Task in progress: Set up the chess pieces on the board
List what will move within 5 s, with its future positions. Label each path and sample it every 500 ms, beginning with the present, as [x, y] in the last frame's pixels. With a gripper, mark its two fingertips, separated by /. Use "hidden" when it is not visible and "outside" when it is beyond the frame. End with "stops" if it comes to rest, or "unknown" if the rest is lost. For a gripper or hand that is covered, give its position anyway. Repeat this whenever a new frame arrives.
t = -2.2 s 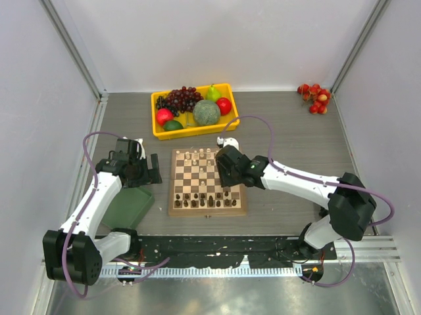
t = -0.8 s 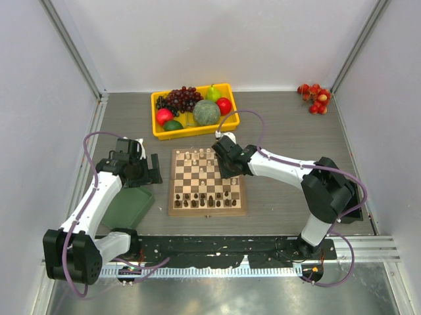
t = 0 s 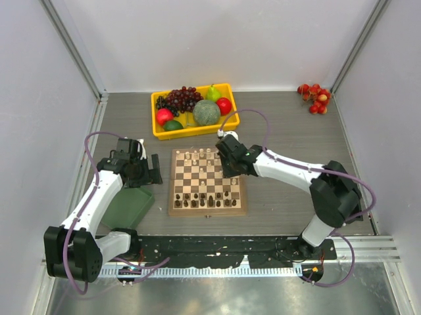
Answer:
robot's right gripper: [225, 173]/[228, 173] [236, 189]/[239, 188] [233, 193]/[236, 193] [232, 193]/[236, 192] [225, 176]/[233, 174] [224, 165]/[236, 164] [228, 168]/[238, 167] [229, 179]/[238, 178] [232, 181]/[237, 180] [233, 171]/[237, 170] [233, 157]/[236, 157]

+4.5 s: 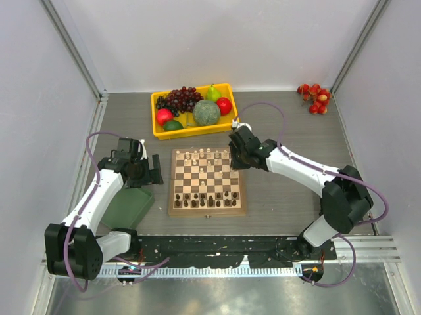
robot's right gripper: [233, 165]/[236, 165] [233, 158]/[236, 158] [233, 155]/[236, 155] [231, 152]/[234, 152] [228, 147]/[238, 147] [232, 161]/[243, 161] [230, 164]/[237, 164] [228, 165]/[233, 165] [230, 168]/[233, 168] [229, 158]/[232, 158] [230, 159]/[233, 159]

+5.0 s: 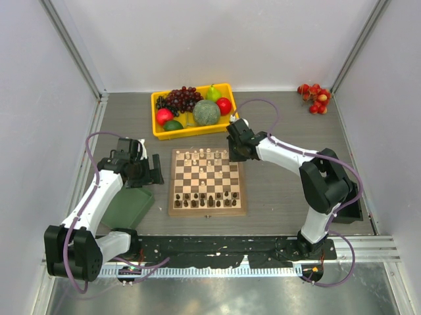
light chess pawn: [220, 173] [220, 173] [220, 173] [220, 173] [220, 173] [220, 173] hidden [226, 161] stops
robot's right gripper: [231, 160]/[233, 160] [229, 161]/[236, 160] [224, 157]/[234, 156] [220, 163]/[230, 162] [217, 167]/[226, 166] [218, 173]/[223, 172] [222, 165]/[225, 165] [224, 160]/[227, 159] [224, 162]/[227, 161] [220, 162]/[229, 161] [217, 161]/[227, 159]

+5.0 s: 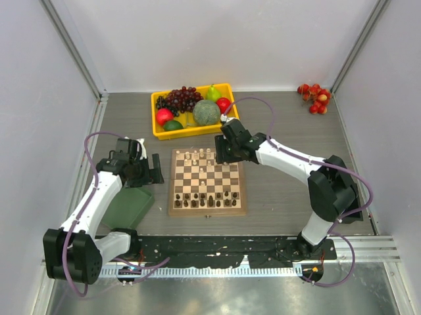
light chess pawn: [201, 171] [201, 171] hidden hidden hidden hidden hidden hidden hidden [203, 162] [203, 162]
robot's right gripper: [217, 161]/[227, 159] [208, 170]/[219, 167] [198, 179]/[208, 175] [194, 171]/[201, 168] [197, 172]/[204, 169] [201, 170]/[203, 169] [201, 164]/[204, 163] [200, 163]/[203, 162] [199, 163]/[204, 162] [200, 157]/[206, 155] [206, 166]/[212, 165]

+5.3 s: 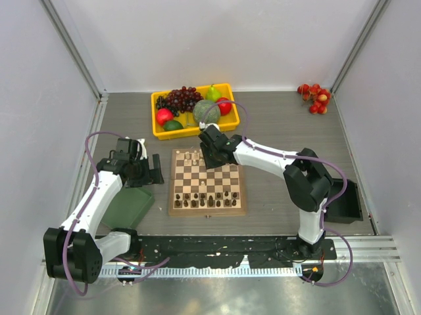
robot's right gripper: [207, 166]/[212, 165] [207, 167]/[211, 166] [208, 165]/[212, 164] [211, 168]/[215, 167] [213, 165]/[217, 164] [210, 168]/[215, 167] [205, 178]/[213, 175] [199, 185]/[206, 182] [199, 183]/[204, 181] [199, 180]/[201, 179] [182, 166]/[185, 165]

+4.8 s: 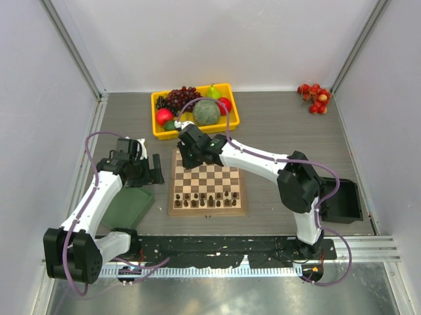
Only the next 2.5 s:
robot's right gripper: [184, 166]/[187, 165] [179, 166]/[181, 165] [179, 163]/[181, 162] [179, 163]/[182, 161] [175, 161]/[184, 157] [221, 135]/[243, 133]

